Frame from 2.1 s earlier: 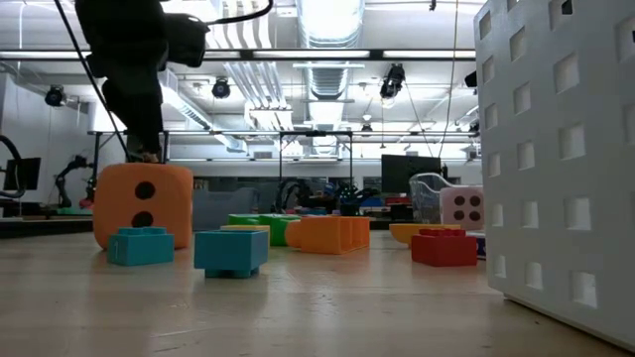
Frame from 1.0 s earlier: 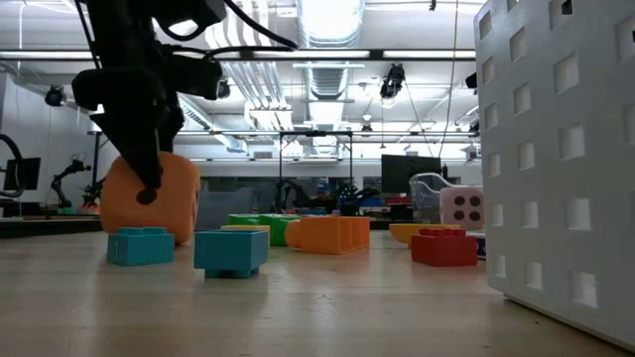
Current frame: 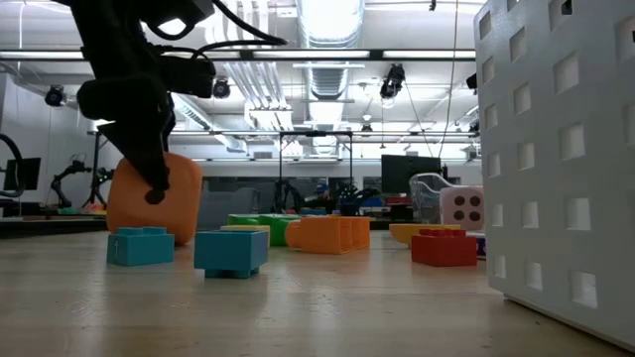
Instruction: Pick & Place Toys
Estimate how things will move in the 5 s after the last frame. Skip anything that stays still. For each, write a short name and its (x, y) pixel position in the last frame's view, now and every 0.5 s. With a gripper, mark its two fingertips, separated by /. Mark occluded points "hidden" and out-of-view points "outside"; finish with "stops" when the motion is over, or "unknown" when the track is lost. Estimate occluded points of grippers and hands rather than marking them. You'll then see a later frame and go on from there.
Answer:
orange foam die: (155, 199) (177, 182) (224, 145) (270, 108) (329, 109) (395, 115) (422, 133) (436, 152) (445, 169) (449, 180) (449, 181)
white perforated basket: (560, 167) (560, 167) (560, 167) (560, 167) (560, 167) (560, 167) (557, 168) (550, 171) stops
robot's left gripper: (164, 191)/(159, 202) (166, 193)/(161, 201) (206, 132)/(205, 129) (259, 91)/(261, 84) (325, 78)/(329, 71) (386, 101)/(393, 97) (414, 125)/(420, 121) (410, 133)/(420, 127) (407, 135)/(426, 124) (415, 100)/(431, 83) (365, 46)/(367, 17)
robot's right gripper: (495, 101)/(472, 105) (495, 101)/(472, 105) (493, 96)/(470, 102) (499, 7)/(474, 34) (469, 73)/(466, 82) (474, 39)/(474, 53) (479, 32)/(476, 47) (479, 31)/(476, 47) (479, 31)/(476, 46) (480, 34)/(476, 48) (481, 46)/(473, 59)

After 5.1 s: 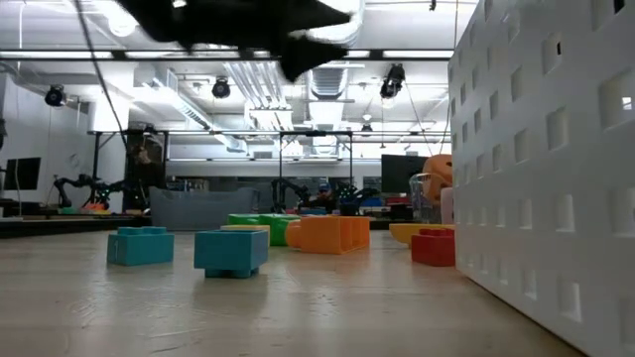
long green block: (264, 227) (264, 227) (264, 227) (264, 227) (264, 227) (264, 227) (255, 225) (248, 223) (274, 188) (307, 145) (255, 143)
robot's left gripper: (347, 55)/(349, 25) (287, 144)/(304, 127) (275, 189)/(297, 182) (265, 215)/(288, 218) (268, 209)/(291, 212) (267, 206)/(291, 210) (264, 224)/(288, 229) (270, 231)/(280, 232) (300, 187)/(307, 186) (333, 140)/(335, 132) (270, 140)/(278, 135)
robot's right gripper: (480, 46)/(471, 59) (466, 41)/(458, 53) (463, 48)/(456, 58) (464, 47)/(456, 58) (465, 50)/(456, 60) (465, 50)/(456, 60) (465, 50)/(456, 60) (465, 52)/(456, 61) (465, 58)/(456, 66) (467, 65)/(457, 73) (467, 66)/(457, 73)

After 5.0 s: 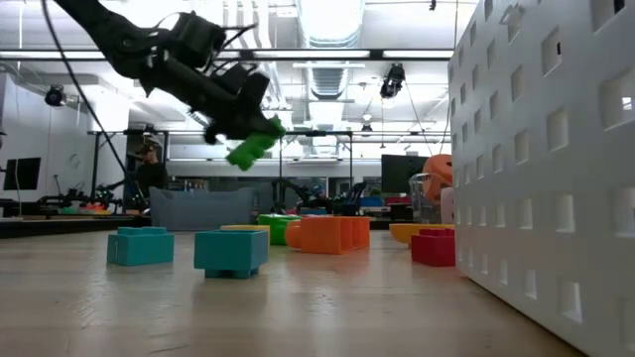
long green block: (255, 143) (227, 161) (222, 181) (217, 201) (212, 221) stops
small green block: (280, 229) (280, 229) (280, 229) (280, 229) (280, 229) (280, 229) (280, 229) (271, 227) (263, 225) (271, 197) (307, 127)
robot's left gripper: (270, 140)/(278, 135) (239, 158)/(248, 156) (224, 164)/(247, 164) (243, 160)/(265, 154) (284, 136)/(298, 120) (276, 156)/(295, 137) (278, 212)/(300, 209) (272, 229)/(296, 227) (268, 241)/(279, 241) (277, 216)/(283, 214) (344, 115)/(347, 108)

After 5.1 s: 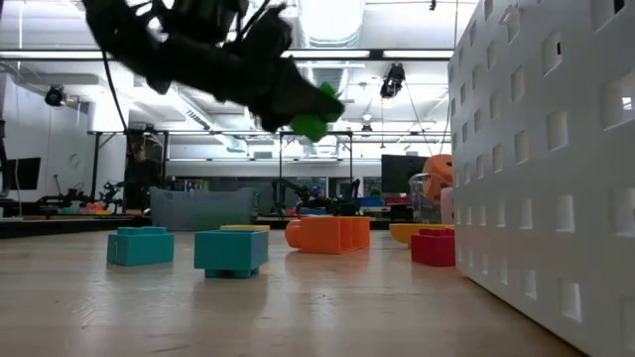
small green block: (315, 112) (264, 155) (237, 183) (217, 206) (207, 219) stops
robot's left gripper: (337, 118)/(340, 112) (275, 164)/(284, 160) (247, 176)/(257, 173) (233, 179)/(258, 175) (282, 152)/(305, 139) (293, 177)/(317, 161) (311, 200)/(339, 187) (298, 237)/(328, 233) (301, 237)/(313, 236) (320, 204)/(330, 201) (304, 159)/(311, 151)

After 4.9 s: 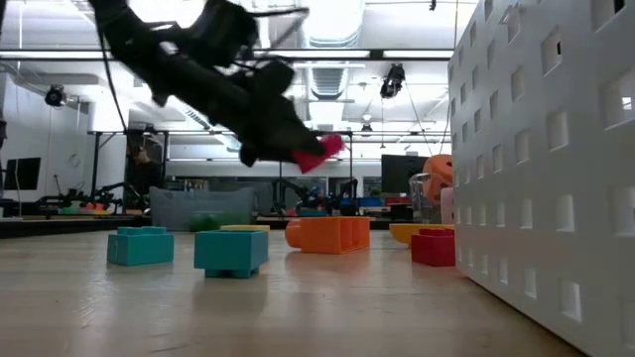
pinkish-red block: (316, 152) (256, 152) (228, 180) (234, 208) (230, 209) (226, 210) stops
robot's left gripper: (316, 162)/(323, 155) (246, 162)/(257, 157) (223, 178)/(236, 176) (216, 178)/(241, 173) (257, 160)/(276, 146) (261, 168)/(280, 140) (304, 201)/(334, 184) (314, 212)/(347, 207) (327, 211)/(361, 202) (326, 213)/(360, 204) (332, 228)/(366, 221)

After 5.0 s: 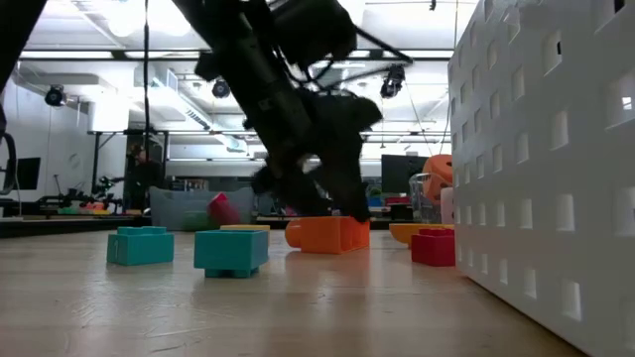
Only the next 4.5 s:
orange block: (328, 235) (321, 206) (313, 178) (298, 156) (252, 160) (223, 170) (219, 189) (215, 203) stops
robot's left gripper: (332, 228)/(366, 221) (321, 243)/(347, 241) (310, 217)/(319, 219) (302, 149)/(309, 141) (247, 157)/(259, 153) (221, 171)/(233, 169) (213, 173)/(240, 168) (272, 142)/(289, 126) (280, 113)/(288, 95) (261, 119)/(269, 99)
robot's right gripper: (470, 84)/(460, 88) (470, 86)/(460, 89) (471, 87)/(460, 91) (471, 89)/(460, 93) (470, 88)/(460, 91) (471, 89)/(460, 92) (471, 88)/(460, 92) (471, 95)/(460, 97) (447, 122)/(437, 125) (402, 179)/(410, 185)

